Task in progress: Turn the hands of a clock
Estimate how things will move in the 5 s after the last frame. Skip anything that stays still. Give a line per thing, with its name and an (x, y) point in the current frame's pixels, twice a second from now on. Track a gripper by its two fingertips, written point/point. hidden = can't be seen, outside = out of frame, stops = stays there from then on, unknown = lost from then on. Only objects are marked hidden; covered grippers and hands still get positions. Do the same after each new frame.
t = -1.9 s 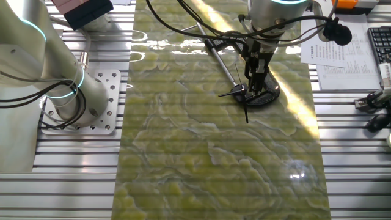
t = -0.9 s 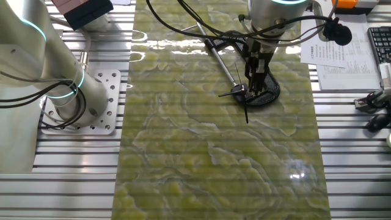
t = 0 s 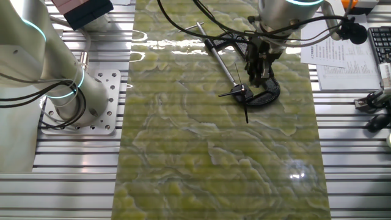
gripper: (247, 69)/(250, 84) (248, 77)/(248, 78) (248, 78)/(248, 78) (249, 81)/(249, 81) (249, 86)/(249, 86) (251, 88)/(251, 88) (259, 87)/(259, 87) (258, 93)/(258, 93) (265, 95)/(265, 95) (273, 94)/(273, 94) (272, 95)/(272, 95)

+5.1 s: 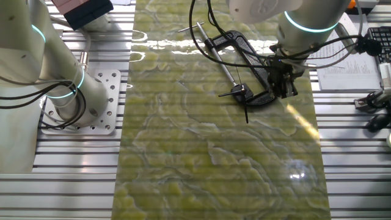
gripper: (272, 95)/(272, 95) (272, 95)/(272, 95) (275, 105)/(275, 105) (273, 109)/(273, 109) (268, 113)/(268, 113) (263, 115)/(263, 115) (260, 117)/(260, 117) (256, 118)/(256, 118) stops

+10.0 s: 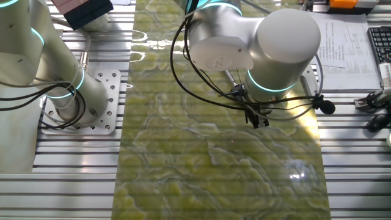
long black clock hand: (245, 105) (243, 105) (241, 105) (240, 105) (238, 104) (236, 103) stops
gripper: (251, 118)/(251, 118) (248, 118)/(248, 118) (245, 117)/(245, 117) (242, 115)/(242, 115) (239, 115)/(239, 115) stops

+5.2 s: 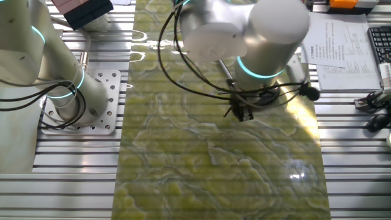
long black clock hand: (234, 103) (230, 100) (228, 97) stops
gripper: (234, 114)/(234, 114) (227, 112)/(227, 112) (224, 105)/(224, 105) (223, 103)/(223, 103) (223, 103)/(223, 103) (227, 101)/(227, 101) (240, 98)/(240, 98) (248, 91)/(248, 91) (249, 88)/(249, 88) (248, 86)/(248, 86) (248, 85)/(248, 85)

